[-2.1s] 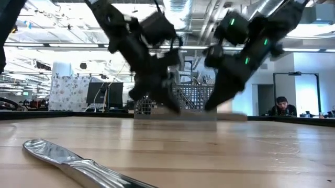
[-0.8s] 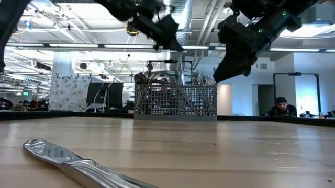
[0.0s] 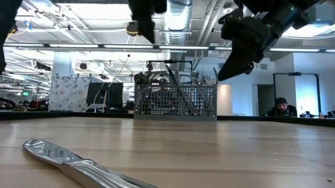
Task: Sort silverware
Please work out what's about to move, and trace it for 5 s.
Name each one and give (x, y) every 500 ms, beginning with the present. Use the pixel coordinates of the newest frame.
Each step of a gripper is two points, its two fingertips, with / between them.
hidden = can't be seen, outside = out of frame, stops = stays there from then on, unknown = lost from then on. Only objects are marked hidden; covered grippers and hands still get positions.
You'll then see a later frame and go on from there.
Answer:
silver table knife: (90, 169) (90, 169) (90, 169) (162, 168) (234, 129) (227, 129) (226, 130) (225, 129) (227, 130) (233, 128) (229, 109)
robot's left gripper: (154, 43)/(153, 38) (107, 59)/(96, 48) (64, 124)/(37, 112) (113, 187)/(113, 187) (206, 133)/(206, 133) (180, 111)/(178, 111) (183, 118)/(180, 122) (188, 122)/(186, 126) (191, 128)/(189, 133) (198, 122)/(197, 127) (190, 108)/(190, 111)
robot's right gripper: (219, 76)/(219, 79) (202, 88)/(200, 90) (212, 114)/(209, 115) (220, 120)/(216, 121) (227, 114)/(225, 114) (211, 96)/(212, 99) (202, 116)/(203, 121) (201, 129)/(202, 134) (202, 130)/(203, 135) (203, 131)/(204, 136) (198, 116)/(198, 116)

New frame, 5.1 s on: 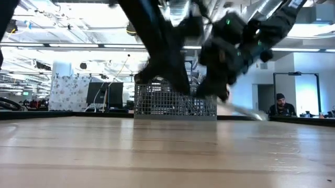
silver table knife: (228, 105) (202, 59) (189, 73) (182, 86) (181, 87) stops
robot's left gripper: (189, 88)/(188, 91) (151, 1)/(152, 1) (127, 1)/outside (126, 2)/(126, 2) (127, 4)/(127, 3) (127, 8)/(127, 8) outside (101, 10)/(101, 9) (77, 29)/(77, 29) (78, 40)/(77, 40) (78, 41)/(78, 41)
robot's right gripper: (194, 96)/(194, 96) (193, 16)/(193, 16) (182, 56)/(182, 56) (195, 22)/(194, 28) (256, 32)/(256, 32) (268, 12)/(268, 12) (265, 35)/(265, 35) (264, 50)/(264, 50) stops

